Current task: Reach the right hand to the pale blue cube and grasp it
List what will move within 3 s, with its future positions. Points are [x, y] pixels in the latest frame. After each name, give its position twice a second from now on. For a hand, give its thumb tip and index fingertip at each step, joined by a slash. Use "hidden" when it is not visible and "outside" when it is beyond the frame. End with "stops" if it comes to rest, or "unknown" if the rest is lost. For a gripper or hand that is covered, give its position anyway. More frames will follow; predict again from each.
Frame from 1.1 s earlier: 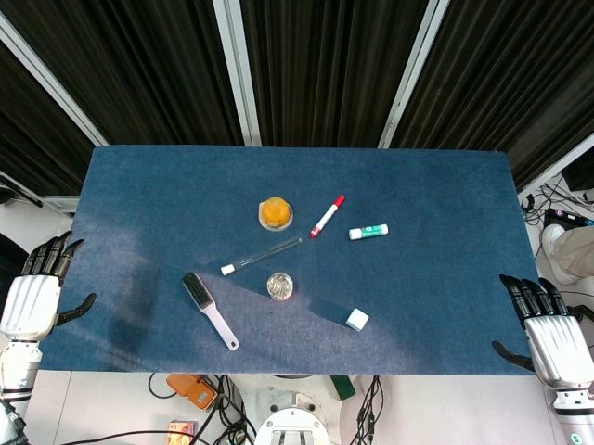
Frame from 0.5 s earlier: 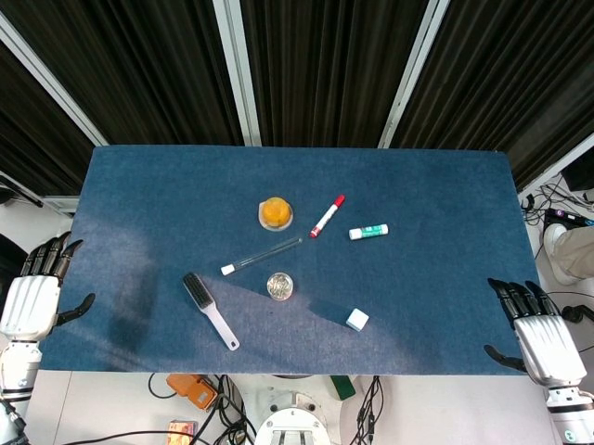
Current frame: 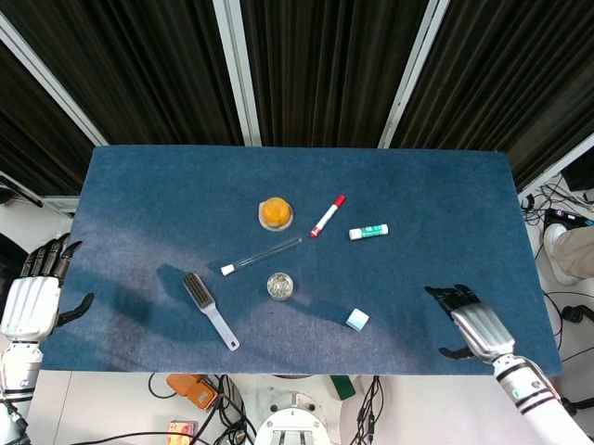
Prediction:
pale blue cube: [357, 320] [357, 320] [357, 320] [357, 320] [358, 319] [359, 307] [361, 288]
right robot hand: [440, 350]/[426, 288] [398, 325]/[374, 276] [371, 328]/[346, 287] [362, 333]/[342, 301] [361, 332]/[347, 307] [361, 318]/[354, 298] [363, 300]/[356, 279]

